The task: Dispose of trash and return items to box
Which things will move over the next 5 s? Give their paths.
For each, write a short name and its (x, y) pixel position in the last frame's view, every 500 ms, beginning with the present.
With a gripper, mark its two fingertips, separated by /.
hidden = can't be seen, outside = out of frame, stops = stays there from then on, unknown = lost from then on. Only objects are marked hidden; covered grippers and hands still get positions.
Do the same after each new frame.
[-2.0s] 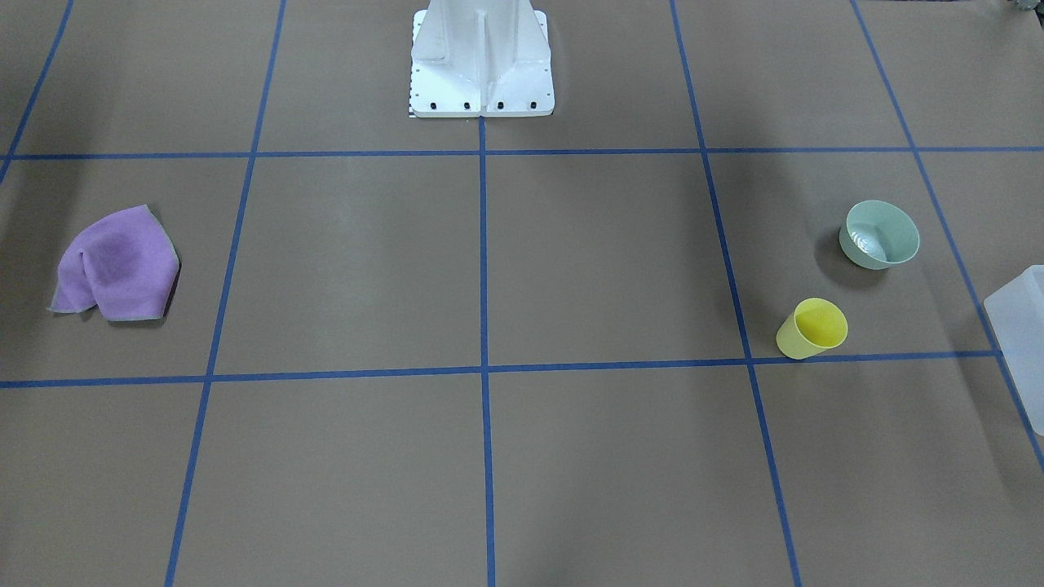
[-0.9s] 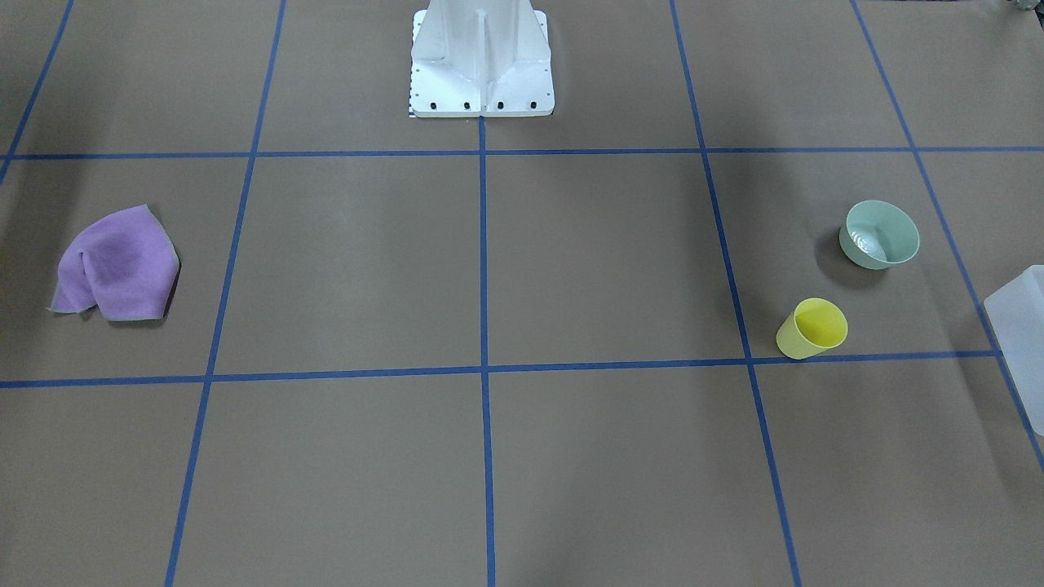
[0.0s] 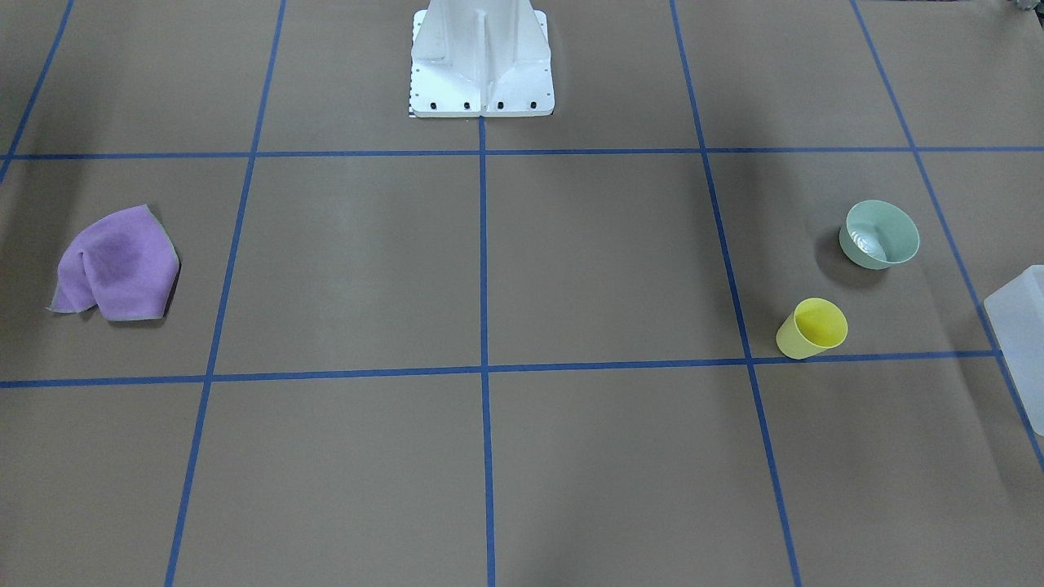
yellow cup: (811, 328) (811, 328) (811, 328) (811, 328) (811, 328) (811, 328) (812, 327) (849, 311) (886, 296) (910, 285) hidden
right gripper: outside outside outside (906, 281)/(914, 259) (873, 291)/(880, 270) (840, 301)/(846, 281) (809, 311)/(814, 292) (854, 298)/(859, 283) (898, 286)/(903, 275) (928, 277)/(933, 269) outside

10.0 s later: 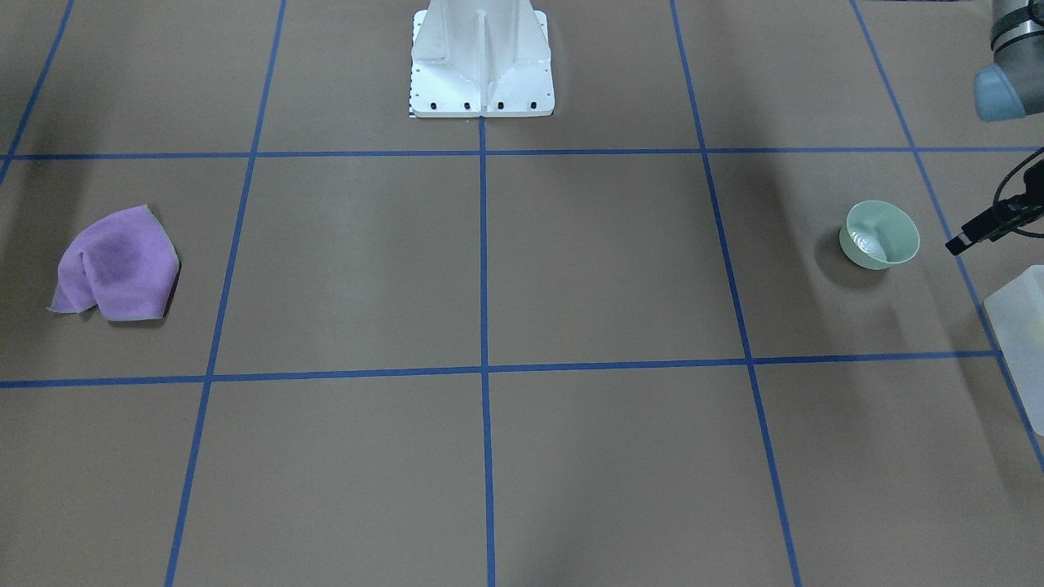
pale green bowl: (879, 235) (879, 235) (879, 235) (879, 235) (871, 222) (867, 213) (899, 231) hidden hidden hidden hidden
right gripper: (949, 249)/(962, 233) (928, 242)/(940, 226) (906, 235)/(918, 219) (884, 228)/(895, 212) (882, 218)/(889, 207) (885, 211)/(888, 204) (916, 226)/(917, 220) outside outside outside outside

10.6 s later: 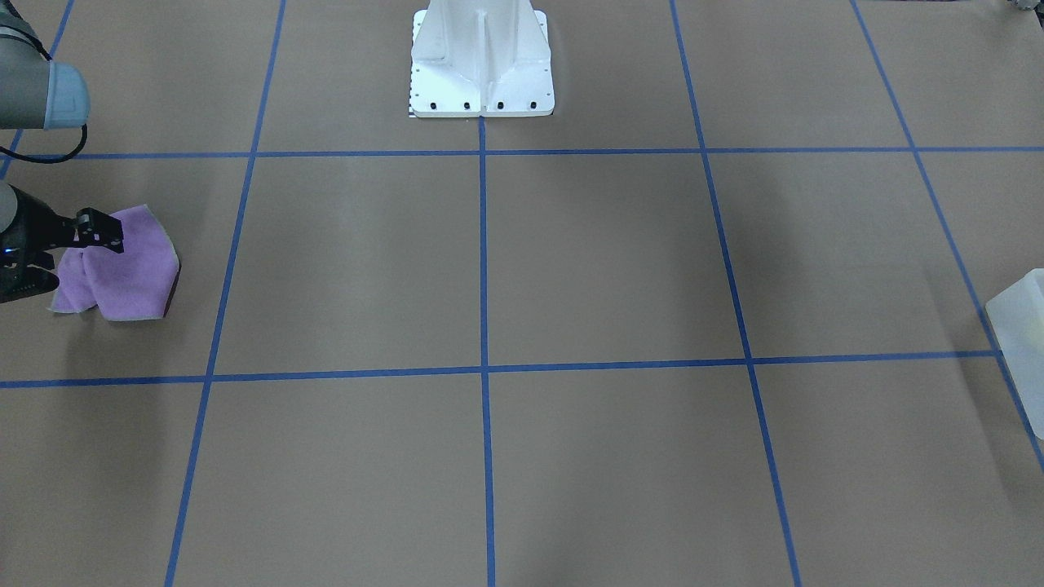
purple cloth: (117, 266) (95, 269) (73, 273) (57, 276) hidden hidden hidden hidden hidden hidden hidden
left gripper: (122, 248)/(121, 227) (92, 242)/(92, 225) (62, 237)/(63, 223) (41, 233)/(42, 222) outside outside outside outside outside outside outside

